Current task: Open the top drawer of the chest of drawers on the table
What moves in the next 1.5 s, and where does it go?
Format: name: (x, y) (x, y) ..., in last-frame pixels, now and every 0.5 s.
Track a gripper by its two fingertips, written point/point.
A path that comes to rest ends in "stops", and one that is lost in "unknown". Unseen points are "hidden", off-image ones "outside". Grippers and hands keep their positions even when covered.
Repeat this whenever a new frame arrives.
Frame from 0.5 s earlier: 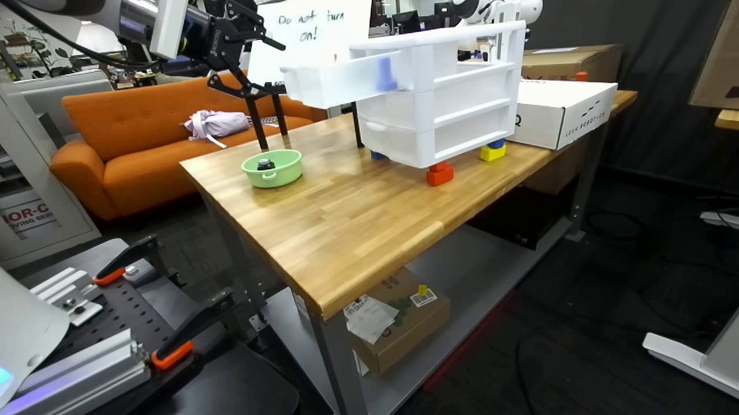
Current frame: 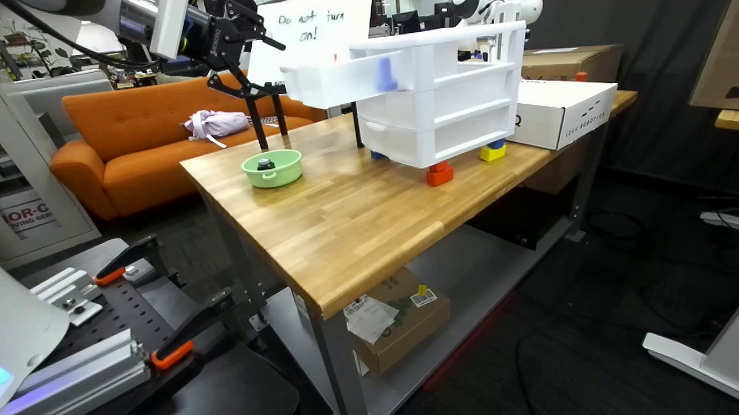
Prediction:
gripper: (286, 54)/(278, 97) (255, 42)/(252, 92) (224, 42)/(225, 93) (232, 88)/(225, 134)

